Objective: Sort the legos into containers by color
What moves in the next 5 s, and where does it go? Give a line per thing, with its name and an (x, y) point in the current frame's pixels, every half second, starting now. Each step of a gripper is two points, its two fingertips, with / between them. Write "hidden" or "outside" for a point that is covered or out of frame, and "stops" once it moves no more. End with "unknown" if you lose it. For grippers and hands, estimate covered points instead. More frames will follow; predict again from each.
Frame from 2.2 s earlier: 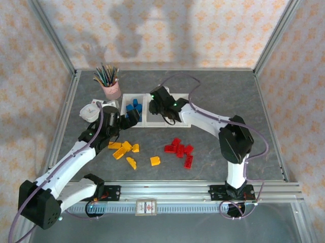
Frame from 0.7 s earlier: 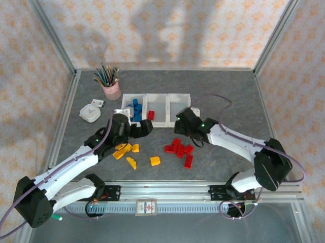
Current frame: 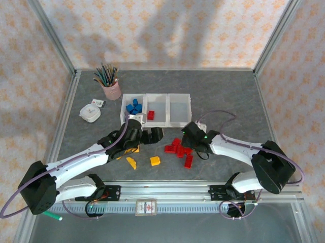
small red lego brick: (188, 149) (188, 149) (189, 150) (168, 125) (159, 113) (157, 110) stops
robot's left gripper: (146, 132)/(161, 131) (147, 131)/(162, 130) (146, 131)/(161, 129) (131, 121)/(147, 117) (121, 120)/(137, 113) (123, 120)/(139, 115) (136, 127)/(151, 125) (139, 133)/(154, 129) (137, 132)/(153, 128) (131, 132)/(146, 127) (130, 132)/(145, 127)
robot's right gripper: (186, 141)/(198, 144) (186, 146)/(195, 148) (188, 145)/(193, 147) (170, 118)/(175, 119) (154, 103)/(160, 103) (157, 104)/(168, 104) (172, 128)/(185, 129) (174, 142)/(188, 144) (171, 139)/(183, 140) (165, 138)/(174, 138) (170, 140)/(175, 140)

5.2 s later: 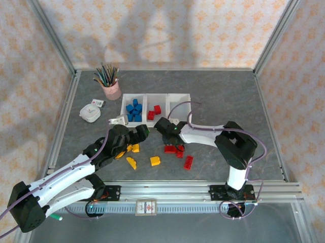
long red lego brick: (180, 151) (180, 151) (180, 151) (180, 151) (180, 151) (180, 151) (180, 151) (179, 149) (174, 141) (163, 124) (152, 106)
robot's left gripper: (130, 132)/(145, 127) (121, 129)/(136, 122) (120, 126)/(136, 119) (123, 125)/(138, 119) (134, 129)/(149, 125) (137, 132)/(152, 128) (137, 132)/(152, 129) (136, 132)/(152, 128) (132, 129)/(148, 125) (118, 123)/(133, 116) (119, 122)/(134, 115)
robot's right gripper: (169, 139)/(174, 139) (160, 114)/(165, 114) (154, 106)/(162, 105) (161, 110)/(171, 109) (172, 131)/(185, 131) (180, 146)/(190, 148) (177, 146)/(186, 147) (179, 146)/(184, 147) (172, 134)/(177, 134) (157, 106)/(162, 106) (154, 103)/(164, 103)

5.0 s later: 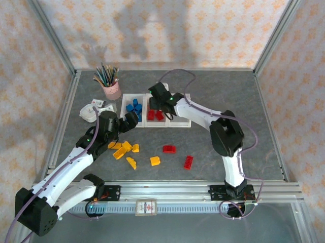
long red lego brick: (169, 149) (169, 149) (169, 149) hidden hidden hidden hidden hidden (156, 110) stops
robot's left gripper: (119, 122)/(134, 115) (128, 126)/(143, 121) (129, 134)/(144, 129) (128, 134)/(143, 128) (128, 134)/(142, 128) (125, 134)/(140, 127) (115, 125)/(130, 118) (116, 123)/(132, 116) (124, 126)/(139, 121) (139, 134)/(154, 133) (141, 137)/(156, 136)
robot's right gripper: (153, 103)/(164, 103) (162, 126)/(174, 124) (165, 147)/(180, 145) (162, 148)/(179, 148) (165, 149)/(178, 148) (163, 146)/(174, 146) (154, 113)/(165, 113) (149, 104)/(163, 103) (168, 118)/(184, 118) (184, 147)/(200, 150) (183, 157)/(193, 160)

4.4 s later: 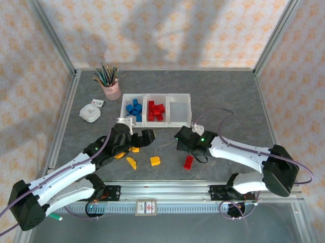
long red lego brick: (188, 162) (188, 162) (188, 162) (174, 144) (155, 115) hidden hidden (160, 101) stops
robot's left gripper: (138, 134)/(153, 132) (141, 137)/(156, 136) (140, 137)/(155, 135) (134, 132)/(149, 129) (119, 123)/(135, 117) (118, 123)/(133, 116) (119, 125)/(134, 118) (125, 135)/(140, 130) (119, 138)/(134, 132) (118, 139)/(133, 132) (119, 136)/(134, 130)
robot's right gripper: (183, 144)/(199, 147) (183, 157)/(194, 160) (184, 158)/(190, 159) (172, 140)/(177, 140) (153, 107)/(158, 107) (150, 98)/(160, 97) (153, 113)/(168, 110) (154, 151)/(170, 146) (150, 160)/(163, 156) (151, 158)/(157, 156) (157, 136)/(163, 135)

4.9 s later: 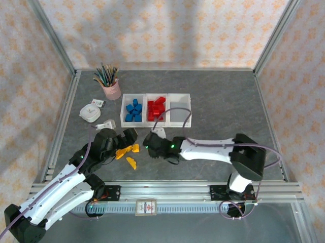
small yellow lego brick: (136, 148) (136, 148) (136, 148) (136, 148) (136, 148) hidden hidden hidden hidden hidden (183, 117)
robot's left gripper: (119, 138)/(134, 131) (126, 125)/(141, 120) (128, 121)/(143, 115) (124, 120)/(139, 114) (112, 130)/(128, 123) (104, 136)/(120, 127) (104, 136)/(119, 127) (104, 136)/(119, 127) (110, 135)/(125, 127) (125, 127)/(141, 120) (125, 123)/(140, 117)
robot's right gripper: (152, 148)/(159, 147) (172, 106)/(179, 107) (177, 100)/(185, 100) (169, 102)/(182, 102) (148, 137)/(160, 131) (135, 148)/(146, 141) (131, 150)/(140, 145) (134, 147)/(138, 145) (149, 135)/(153, 134) (176, 104)/(181, 105) (172, 102)/(181, 102)

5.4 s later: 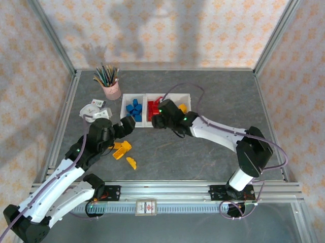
small yellow lego brick: (126, 146) (126, 146) hidden hidden hidden hidden hidden (173, 107) hidden (173, 106) (173, 106)
robot's left gripper: (115, 125)/(131, 119) (104, 133)/(119, 124) (100, 136)/(115, 126) (99, 137)/(114, 126) (100, 137)/(115, 127) (110, 132)/(125, 124) (124, 124)/(139, 118) (125, 121)/(141, 115) (120, 122)/(136, 115) (108, 130)/(123, 122) (99, 138)/(114, 127)
robot's right gripper: (155, 120)/(166, 117) (132, 143)/(144, 138) (120, 144)/(131, 139) (125, 144)/(132, 140) (131, 143)/(135, 141) (149, 123)/(154, 122) (179, 105)/(184, 106) (174, 99)/(182, 100) (163, 111)/(174, 110) (140, 138)/(153, 133) (127, 163)/(139, 154)

